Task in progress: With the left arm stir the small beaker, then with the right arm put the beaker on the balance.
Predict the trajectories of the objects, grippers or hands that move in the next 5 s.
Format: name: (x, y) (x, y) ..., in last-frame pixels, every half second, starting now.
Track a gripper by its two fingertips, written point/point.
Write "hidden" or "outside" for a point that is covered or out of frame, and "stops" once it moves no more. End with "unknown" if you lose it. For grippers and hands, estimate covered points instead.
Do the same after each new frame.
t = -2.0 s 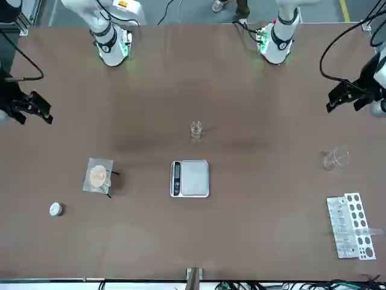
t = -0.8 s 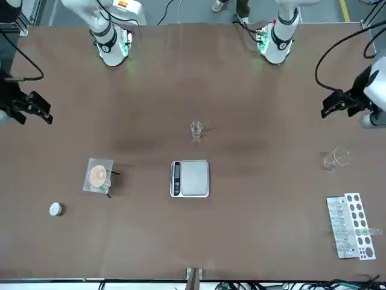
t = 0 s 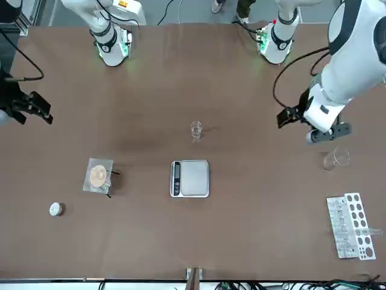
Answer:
right gripper: (279, 128)/(277, 121) (254, 137)/(252, 131) (241, 138)/(239, 132) (231, 137)/(229, 131) (220, 133)/(220, 128) (211, 128)/(210, 123) (203, 125)/(202, 120) (202, 123)/(201, 118) (202, 126)/(202, 121) stops

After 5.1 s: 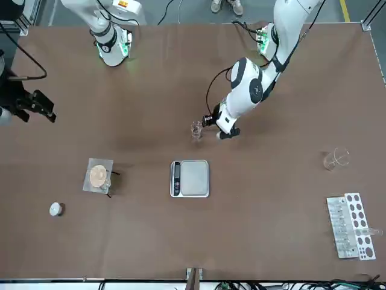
right gripper: (203, 127)/(203, 122) (204, 127)/(203, 123) (204, 127)/(203, 124) (204, 127)/(203, 124) (203, 125)/(201, 123) (201, 123)/(200, 121) (203, 123)/(201, 121) (203, 124)/(201, 122) (201, 121)/(199, 120) stops

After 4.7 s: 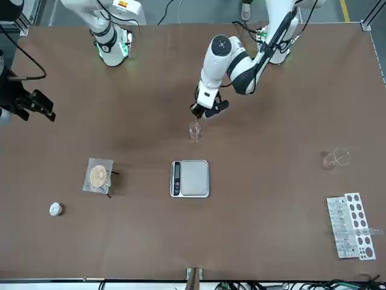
right gripper: (199, 119)/(197, 118) (197, 123)/(195, 123) (196, 125)/(194, 124) (196, 125)/(194, 124) (196, 125)/(194, 125) (195, 121)/(193, 120) stops

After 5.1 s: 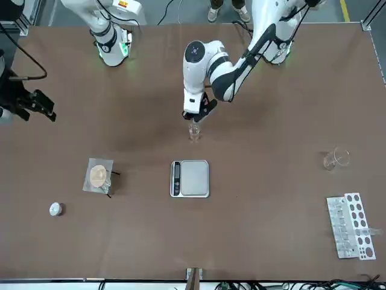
glass stirring rod: (192, 126) (192, 127) (193, 127) (193, 127) (193, 127) (193, 126) (193, 120) (220, 129) (256, 140) (306, 146) (344, 144)
left gripper: (54, 121)/(28, 120) (54, 121)/(28, 120) (54, 121)/(28, 120) (54, 121)/(28, 120) (54, 121)/(28, 120) (54, 121)/(28, 120) (54, 121)/(28, 120) (54, 121)/(28, 120) (54, 120)/(27, 119) (55, 117)/(27, 118) (61, 114)/(34, 118)
right gripper: (193, 121)/(191, 121) (192, 122)/(190, 122) (193, 123)/(191, 123) (193, 123)/(191, 123) (193, 123)/(191, 122) (193, 121)/(191, 121) (192, 115)/(190, 114) (220, 125)/(217, 124) (257, 138)/(254, 135) (308, 143)/(305, 139) (346, 142)/(344, 137)

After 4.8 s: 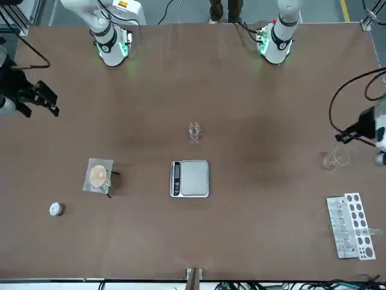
glass stirring rod: (337, 145) (355, 143) (363, 144) (355, 147) (349, 152) (346, 155) (345, 157) stops
left gripper: (57, 116)/(29, 117) (67, 110)/(41, 121) (87, 113)/(65, 133) (119, 131)/(104, 157) (137, 143)/(124, 169) (150, 143)/(139, 169) (154, 141)/(144, 166) (160, 139)/(150, 164) (166, 135)/(158, 158) (171, 130)/(163, 153) (174, 126)/(167, 147)
right gripper: (338, 141)/(336, 137) (359, 142)/(357, 137) (369, 143)/(367, 138) (363, 146)/(361, 142) (357, 150)/(355, 145) (355, 153)/(353, 149) (353, 155)/(351, 151) (352, 156)/(350, 152) (353, 157)/(351, 153) (355, 158)/(353, 154) (358, 160)/(356, 155)

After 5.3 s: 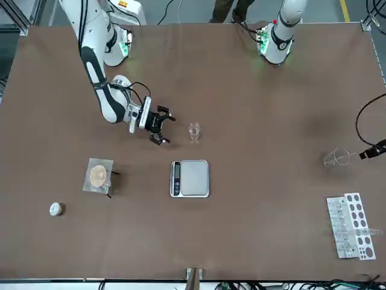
left gripper: (176, 120)/(170, 142) (178, 121)/(173, 142) (185, 118)/(180, 139) (189, 116)/(186, 138) (192, 116)/(189, 138) (193, 115)/(190, 136) (195, 116)/(191, 137) (196, 119)/(193, 137) (197, 122)/(195, 136) (197, 123)/(195, 138) (197, 127)/(195, 141)
right gripper: (361, 159)/(359, 154) (369, 156)/(366, 150) (366, 148)/(362, 141) (355, 141)/(353, 134) (347, 132)/(346, 125) (347, 126)/(345, 119) (343, 124)/(341, 117) (338, 123)/(336, 116) (333, 124)/(332, 117) (336, 126)/(334, 119) (339, 127)/(337, 120)

